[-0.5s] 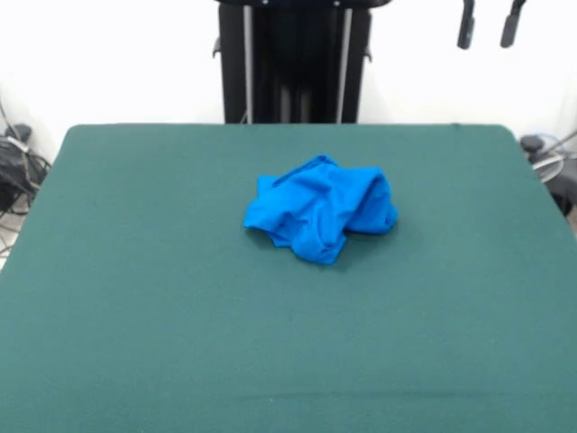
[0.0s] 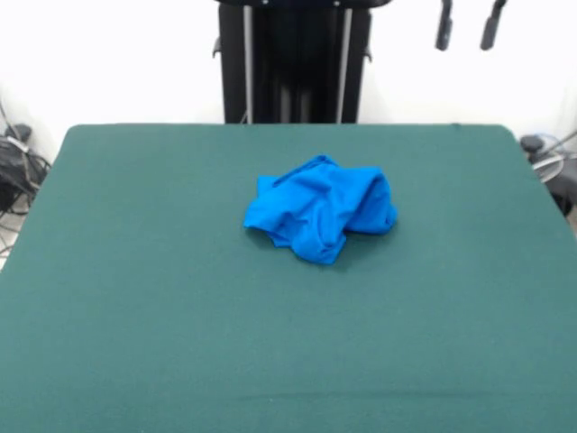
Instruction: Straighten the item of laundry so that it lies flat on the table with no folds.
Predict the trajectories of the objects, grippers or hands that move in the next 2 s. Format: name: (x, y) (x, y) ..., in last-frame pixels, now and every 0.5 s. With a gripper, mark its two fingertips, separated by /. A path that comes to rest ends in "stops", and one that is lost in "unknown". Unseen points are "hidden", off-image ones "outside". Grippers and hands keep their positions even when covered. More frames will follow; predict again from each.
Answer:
gripper: (485, 46)/(454, 47) (421, 72)/(387, 71) (392, 106)/(360, 105) (392, 148)/(362, 147) (383, 161)/(353, 160)

